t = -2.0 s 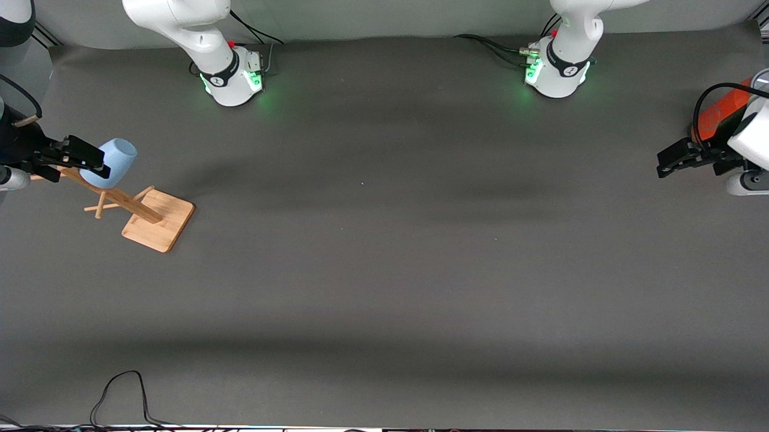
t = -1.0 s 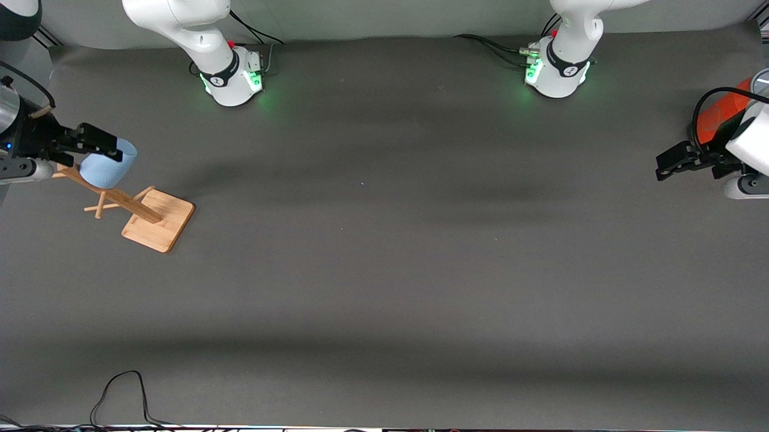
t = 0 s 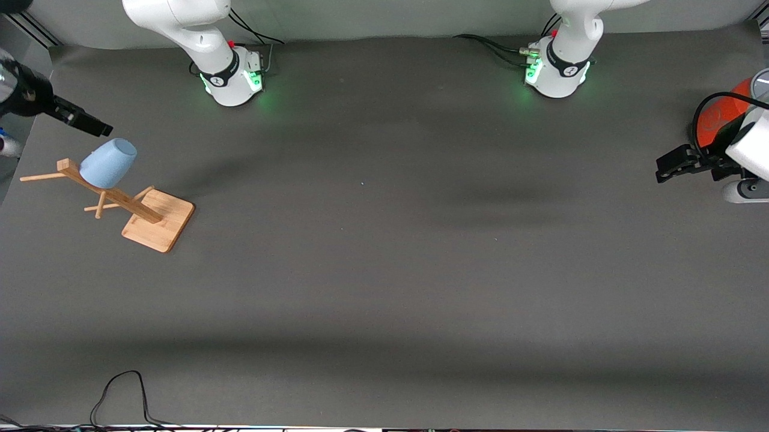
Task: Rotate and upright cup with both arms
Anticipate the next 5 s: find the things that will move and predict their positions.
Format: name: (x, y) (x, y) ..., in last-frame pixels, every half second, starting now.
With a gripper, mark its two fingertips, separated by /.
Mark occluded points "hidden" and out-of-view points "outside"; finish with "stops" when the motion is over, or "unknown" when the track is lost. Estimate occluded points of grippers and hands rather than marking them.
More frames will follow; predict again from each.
light blue cup: (108, 162) (108, 162) (108, 162) (108, 160) (109, 158) (110, 158) (133, 159) (164, 163) (221, 188) (328, 224) (392, 234)
robot's right gripper: (71, 109)/(108, 130) (79, 132)/(111, 158) (90, 133)/(117, 162) (103, 135)/(129, 163) (115, 138)/(136, 160) (112, 138)/(134, 160) (140, 138)/(161, 159) (164, 139)/(187, 160) (214, 165)/(240, 181) (327, 207)/(350, 219) (424, 224)/(445, 232)

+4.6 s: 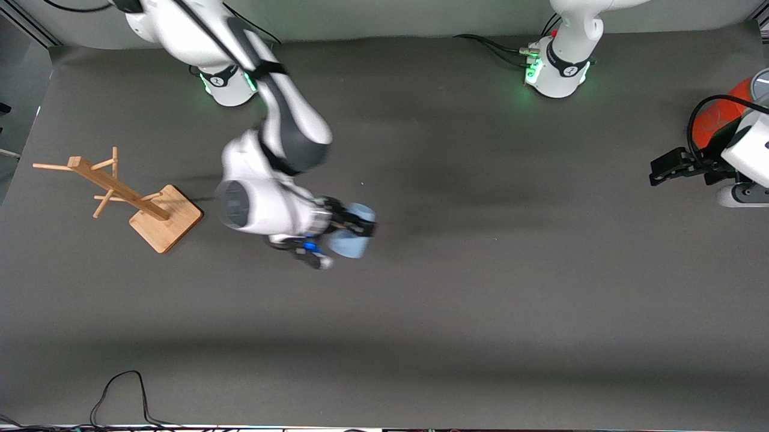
light blue cup: (352, 232) (403, 234) (450, 237) (440, 246) (442, 247) (447, 248) (453, 248) stops
robot's left gripper: (653, 181)/(705, 181) (652, 179)/(703, 179) (646, 178)/(697, 178) (644, 179)/(694, 179) (637, 180)/(687, 181) (594, 194)/(640, 199) (550, 228)/(588, 233) (492, 261)/(528, 259) (485, 281)/(517, 276) (462, 284)/(492, 278) (457, 265)/(484, 259)
robot's right gripper: (350, 214)/(372, 226) (436, 224)/(457, 231) (446, 227)/(467, 231) (430, 238)/(453, 238) (426, 233)/(455, 234) (393, 234)/(424, 231) (263, 241)/(295, 235) (155, 208)/(195, 201) (103, 187)/(148, 180) (98, 180)/(144, 173) (81, 176)/(127, 169)

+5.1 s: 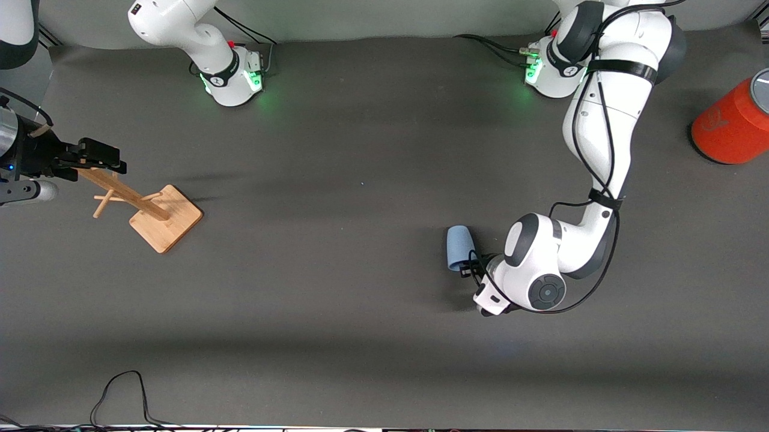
light blue cup: (460, 247) (452, 244) (429, 244) (404, 245) (404, 236) (402, 224) (408, 225) stops
robot's left gripper: (462, 262)/(482, 258) (465, 251)/(468, 250) (447, 251)/(450, 250) (416, 247)/(419, 247) (418, 238)/(421, 238) (414, 228)/(416, 228) (415, 229)/(422, 229) (402, 233)/(434, 230) (396, 237)/(432, 232) (422, 253)/(463, 248) (480, 252)/(525, 250)
robot's right gripper: (78, 175)/(123, 169) (76, 175)/(121, 167) (83, 169)/(127, 158) (101, 167)/(143, 157) (109, 165)/(152, 154) (104, 166)/(147, 155) (101, 166)/(144, 155) stops

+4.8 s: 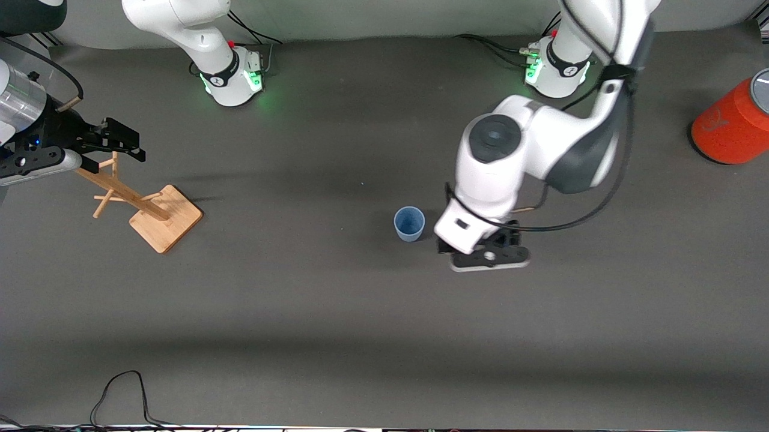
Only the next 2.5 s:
robot's left gripper: (455, 255)/(498, 252) (542, 237)/(590, 237) (599, 207)/(649, 205) (638, 179)/(689, 172) (639, 170)/(690, 164) unknown

